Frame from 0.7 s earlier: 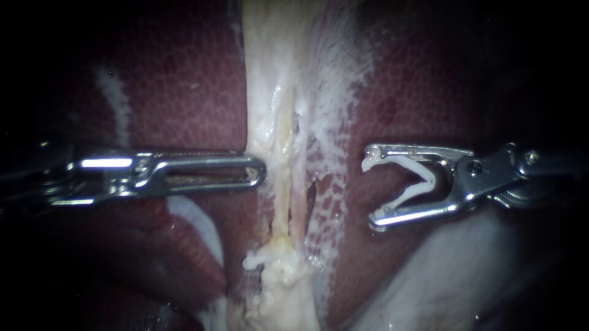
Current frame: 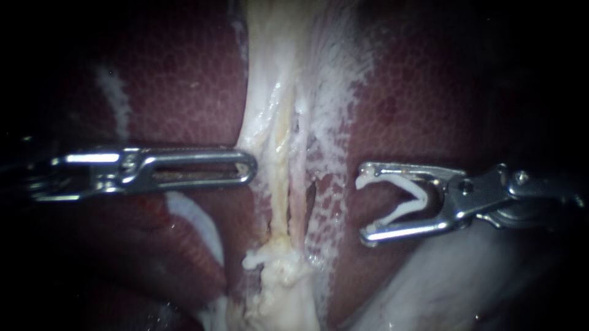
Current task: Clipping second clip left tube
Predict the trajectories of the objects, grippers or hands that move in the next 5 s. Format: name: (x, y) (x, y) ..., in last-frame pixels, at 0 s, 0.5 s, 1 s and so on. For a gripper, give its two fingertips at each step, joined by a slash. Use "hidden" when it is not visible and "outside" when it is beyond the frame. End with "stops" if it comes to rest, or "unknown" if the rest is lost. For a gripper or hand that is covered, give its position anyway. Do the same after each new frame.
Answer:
white plastic clip: (396, 200) (356, 213) (316, 225) (281, 238) (262, 256) (255, 261) (267, 251) (280, 241) (276, 245) (261, 258) (253, 260)
pale gallbladder tissue with tubes: (279, 124) (274, 123) (268, 123) (264, 123) stops
left gripper: (257, 165)/(253, 167) (247, 160)/(243, 163) (236, 156)/(233, 159) (228, 153)/(225, 155) stops
right gripper: (360, 169)/(363, 239) (321, 184)/(325, 249) (282, 198)/(287, 259) (247, 213)/(253, 271) (233, 230)/(233, 288) (225, 236)/(226, 294) (238, 227)/(241, 284) (250, 217)/(255, 274) (247, 221)/(252, 278) (234, 235)/(237, 290) (225, 241)/(228, 287)

